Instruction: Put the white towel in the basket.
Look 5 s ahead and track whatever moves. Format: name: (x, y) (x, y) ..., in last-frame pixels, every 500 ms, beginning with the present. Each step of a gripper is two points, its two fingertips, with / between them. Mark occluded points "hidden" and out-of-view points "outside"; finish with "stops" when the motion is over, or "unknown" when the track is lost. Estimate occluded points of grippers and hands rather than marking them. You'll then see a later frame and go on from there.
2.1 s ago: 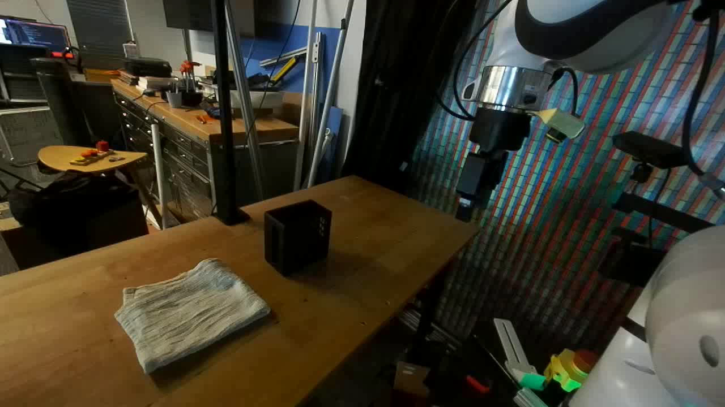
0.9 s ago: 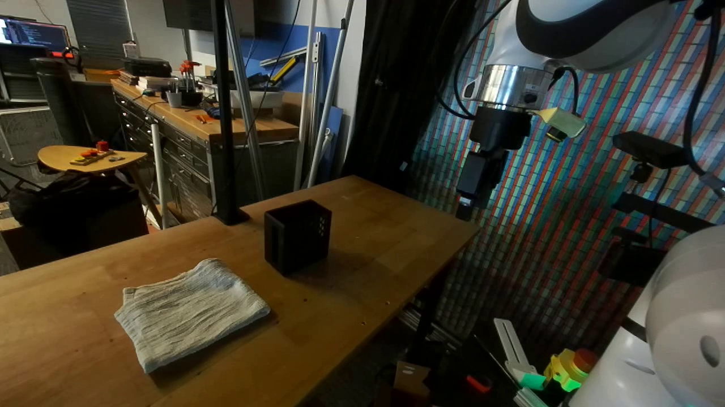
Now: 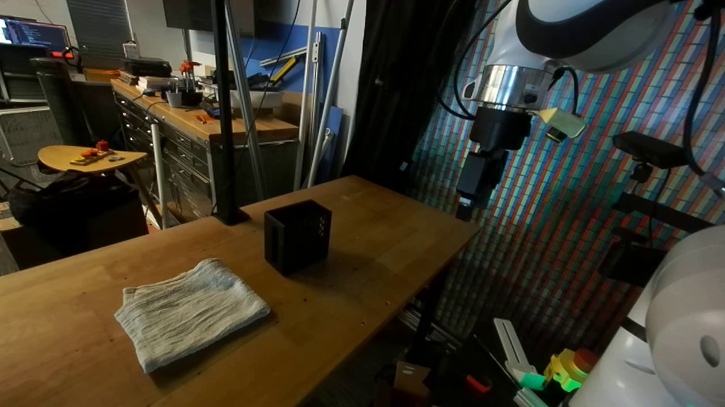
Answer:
gripper: (480, 207)/(464, 218) (438, 200)/(421, 213) (346, 191)/(324, 210) (270, 192)/(245, 219) (237, 198)/(215, 226) (218, 215)/(199, 243) (205, 236)/(187, 265) (201, 256)/(184, 287) (201, 277)/(184, 309) (205, 295)/(190, 328) (202, 305)/(187, 334)

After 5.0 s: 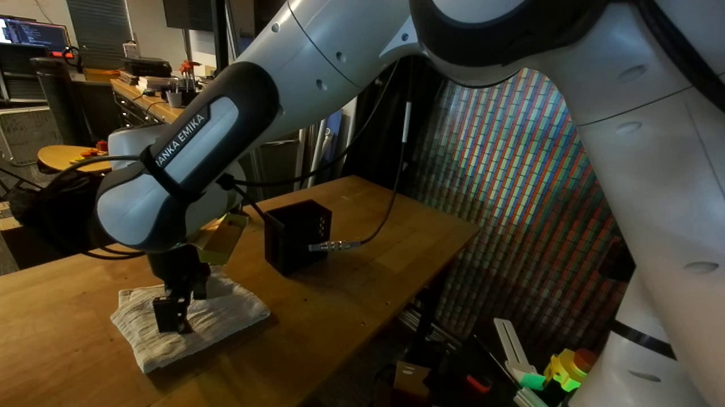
white towel: (187, 315) (183, 314) (193, 303) (219, 266) (245, 217) (273, 193) (287, 200) (294, 207) (291, 206) (288, 206) (285, 206)
gripper: (202, 305)/(187, 334) (195, 319)/(190, 329) (202, 314)/(201, 315) (226, 270)/(225, 271) (252, 219)/(251, 220) (281, 192)/(280, 192) (290, 206)/(289, 206) (304, 220)/(303, 220) (302, 222)/(301, 222) (298, 222)/(296, 222) (300, 224)/(286, 230)

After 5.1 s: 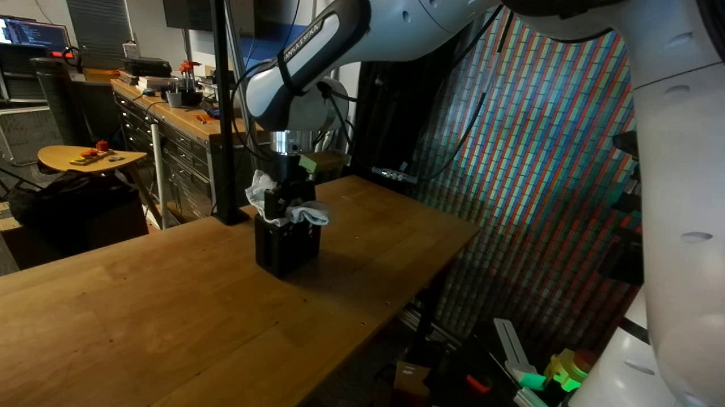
white towel: (284, 206) (275, 209) (262, 217) (258, 221) (259, 222) (260, 222) (262, 222) (263, 222) (261, 223) (260, 227) (258, 229)
black plastic basket: (287, 240) (280, 244) (266, 253) stops
gripper: (300, 224)/(284, 232) (295, 226)/(274, 237) (279, 233)/(271, 238) (273, 235)/(271, 237) (277, 229)/(262, 241) (277, 211)/(267, 220) (281, 189)/(267, 201) (272, 201)/(271, 202) (267, 221)/(267, 221) (269, 247)/(269, 247) (269, 258)/(269, 258)

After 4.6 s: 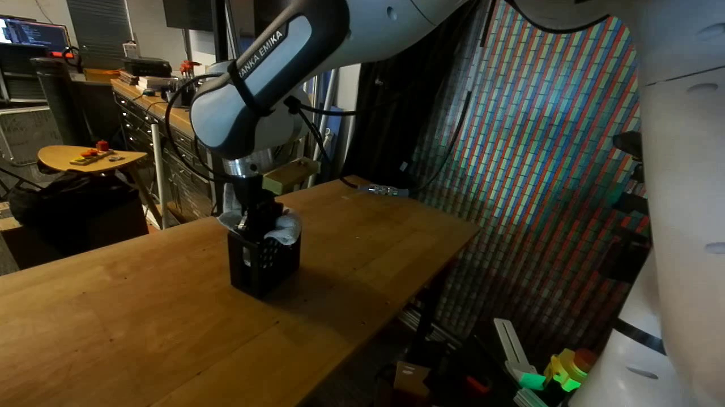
gripper: (270, 252)/(269, 253) (269, 259)/(269, 259) (266, 263)/(266, 263) (264, 267)/(264, 267) (264, 265)/(264, 265) (265, 246)/(265, 246) (265, 218)/(265, 218) (263, 189)/(263, 189) (261, 185)/(261, 185) (246, 188)/(246, 188) (243, 200)/(243, 200)

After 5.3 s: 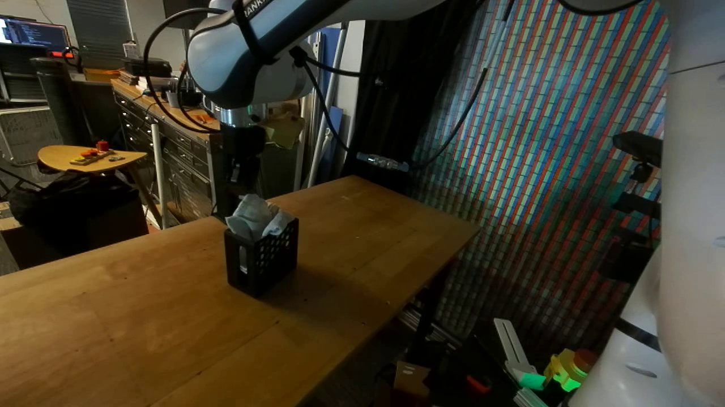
white towel: (258, 228) (261, 235) (262, 239) (263, 245) stops
gripper: (248, 207)/(248, 207) (260, 223)/(259, 224) (259, 239)/(259, 240) (262, 254)/(262, 254) (265, 265)/(265, 265) (263, 266)/(263, 266) (262, 256)/(262, 256) (276, 216)/(276, 216) (286, 213)/(286, 213) (281, 224)/(281, 224) (277, 228)/(277, 228)

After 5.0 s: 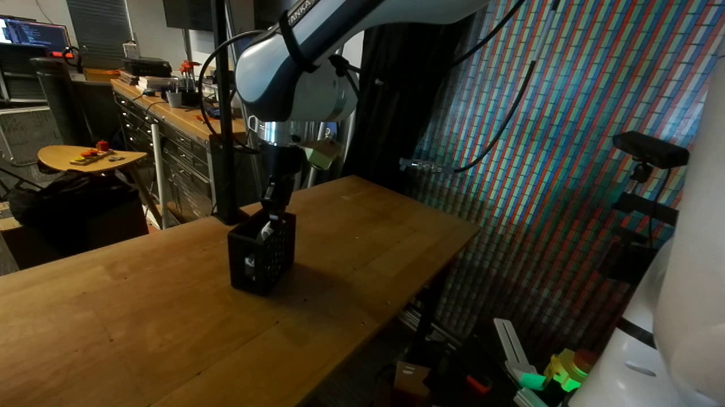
white towel: (263, 248) (258, 245) (253, 243) (249, 242) (247, 242) (247, 242) (247, 243) (247, 246) (247, 252) (247, 256) (247, 260)
black plastic basket: (262, 252) (257, 250) (252, 248) stops
gripper: (277, 228)/(277, 228) (275, 228)/(275, 228) (269, 225)/(269, 225) (265, 222)/(265, 223) (263, 221)/(263, 221) (260, 216)/(260, 216) (256, 217)/(256, 217) (256, 222)/(256, 223) (257, 237)/(257, 237) (254, 250)/(254, 250) (250, 255)/(250, 255)

